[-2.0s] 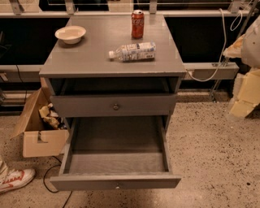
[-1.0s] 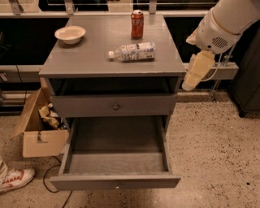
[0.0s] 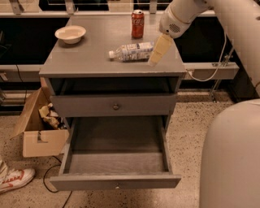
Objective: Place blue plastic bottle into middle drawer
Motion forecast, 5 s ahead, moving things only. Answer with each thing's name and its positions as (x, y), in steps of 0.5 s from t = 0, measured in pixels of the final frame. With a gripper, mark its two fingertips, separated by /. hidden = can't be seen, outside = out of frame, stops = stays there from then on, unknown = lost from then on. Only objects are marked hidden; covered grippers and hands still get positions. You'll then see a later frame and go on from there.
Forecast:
clear plastic bottle with blue label: (133, 52) (133, 52) (133, 52) (133, 52) (133, 52) (132, 53) (130, 54) (132, 49) (134, 44) (136, 46) (137, 49)
robot gripper with yellow fingers: (151, 64)/(158, 30) (147, 63)/(155, 30) (142, 62)/(149, 30) (137, 62)/(144, 33) (134, 65)/(141, 36) (132, 65)/(138, 40) (132, 62)/(135, 48) (135, 58)/(138, 43) (138, 54)/(141, 38) (140, 56)/(143, 40) (141, 60)/(144, 42)

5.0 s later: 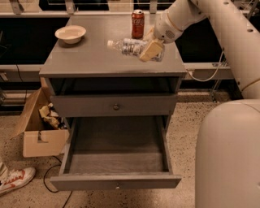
clear plastic bottle with blue label: (137, 49) (145, 52) (149, 64) (152, 80) (154, 85) (149, 106) (140, 130) (132, 139) (127, 144) (124, 147) (122, 147)
robot gripper with yellow fingers: (141, 60)/(144, 42) (148, 63)/(152, 45) (151, 75)/(157, 57) (152, 92)/(159, 74) (153, 98)/(161, 80) (149, 118)/(156, 101) (141, 139)/(146, 124) (135, 149)/(139, 134) (130, 153)/(134, 139) (127, 155)/(131, 141) (125, 156)/(128, 143)

